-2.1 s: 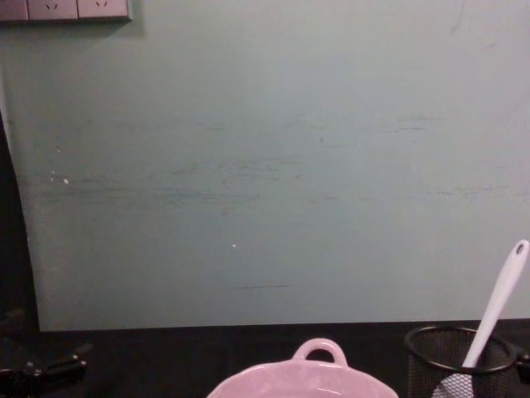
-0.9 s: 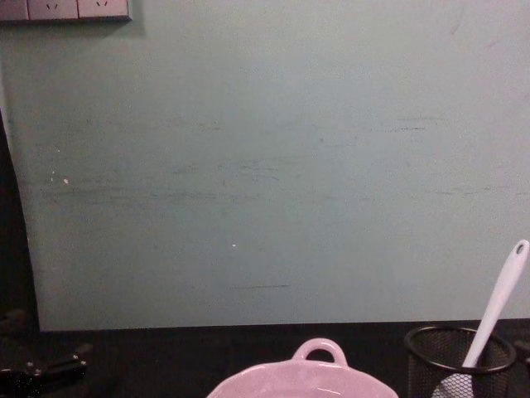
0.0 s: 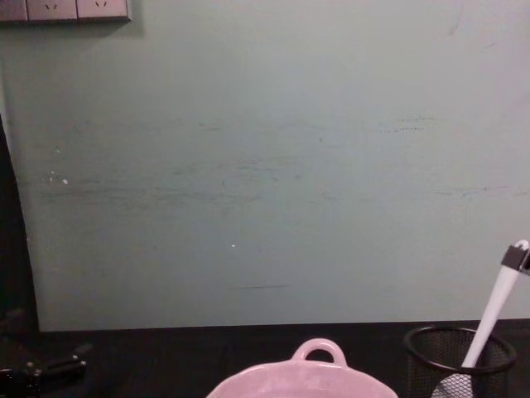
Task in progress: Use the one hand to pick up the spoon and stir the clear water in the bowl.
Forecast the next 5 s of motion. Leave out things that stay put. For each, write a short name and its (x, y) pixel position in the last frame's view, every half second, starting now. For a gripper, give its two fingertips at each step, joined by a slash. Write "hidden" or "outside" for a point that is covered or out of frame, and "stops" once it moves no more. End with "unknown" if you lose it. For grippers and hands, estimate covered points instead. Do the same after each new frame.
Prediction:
white silicone spatula: (481, 338) (481, 338) (481, 338) (481, 338) (481, 330) (480, 308) (467, 225) (460, 182) (450, 173) (405, 208) (310, 300)
robot's right gripper: (510, 257)/outside (499, 242)/outside (488, 243)/(523, 282) (498, 244)/(526, 274) (509, 252)/(520, 263) (511, 223)/(516, 226) (481, 132)/(487, 132) (474, 74)/(479, 74) (474, 78)/(480, 78) (388, 76)/(393, 76) (292, 204)/(298, 202)

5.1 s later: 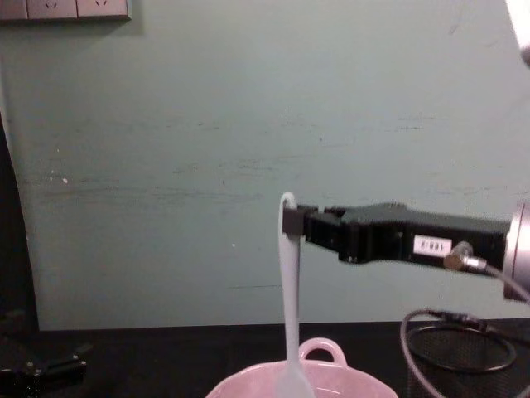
white silicone spatula: (291, 318) (262, 327) (317, 319) (323, 332) (264, 346) (271, 318) (323, 310) (315, 333) (315, 324) (315, 316) (324, 329)
robot's right gripper: (287, 222)/(293, 220) (268, 231)/(274, 230) (321, 227)/(326, 225) (319, 235)/(325, 232) (249, 244)/(256, 240) (274, 221)/(279, 219) (334, 215)/(340, 213) (296, 235)/(302, 233) (252, 234)/(258, 232) (304, 224)/(309, 223) (326, 232)/(332, 230)

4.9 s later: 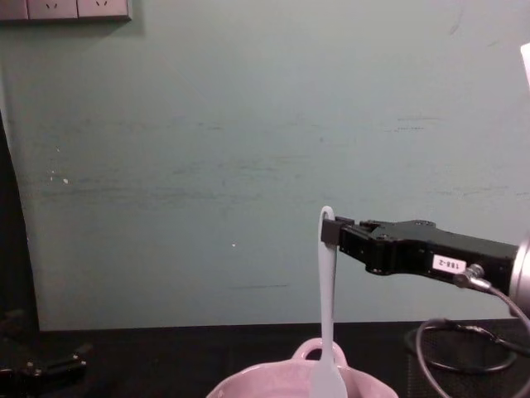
white silicone spatula: (327, 323) (276, 340) (267, 331) (313, 321) (307, 329) (293, 329) (299, 321) (331, 321) (302, 336) (252, 345) (294, 332)
robot's right gripper: (328, 229)/(333, 227) (270, 244)/(276, 241) (257, 228)/(263, 226) (329, 223)/(335, 222) (320, 234)/(326, 232) (253, 231)/(259, 229) (287, 227)/(293, 225) (344, 228)/(350, 227) (302, 237)/(308, 235) (245, 241)/(252, 239) (299, 231)/(305, 230)

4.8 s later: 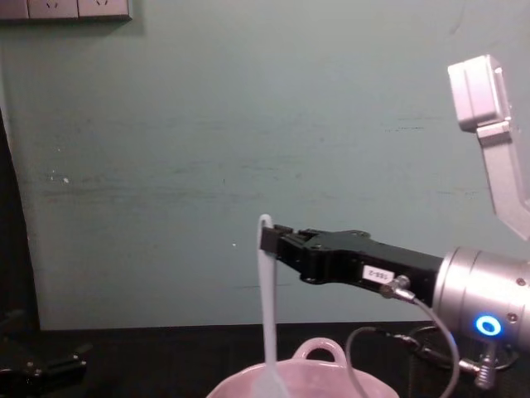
white silicone spatula: (269, 336) (332, 326) (274, 340) (246, 341) (292, 326) (319, 325) (265, 333) (304, 276) (399, 187) (431, 241) (464, 296)
robot's right gripper: (269, 236)/(275, 234) (330, 231)/(336, 229) (276, 244)/(283, 241) (232, 238)/(239, 236) (300, 229)/(306, 228) (322, 232)/(328, 230) (256, 227)/(263, 225) (302, 160)/(308, 159) (446, 57)/(453, 58) (495, 118)/(501, 118) (484, 200)/(488, 200)

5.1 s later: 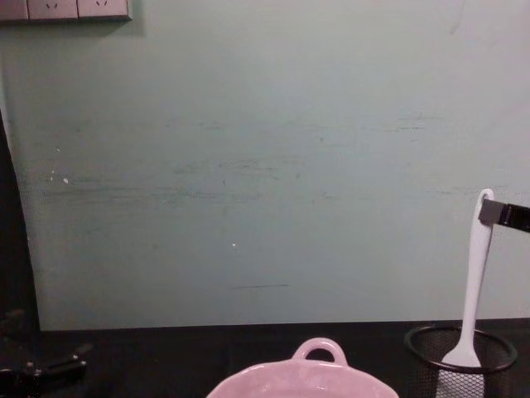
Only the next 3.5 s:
white silicone spatula: (470, 307) (477, 323) (484, 336) (491, 342) stops
robot's right gripper: (486, 209)/(491, 210) (503, 234)/(507, 237) (511, 252)/(520, 260) (508, 267)/outside outside outside outside outside

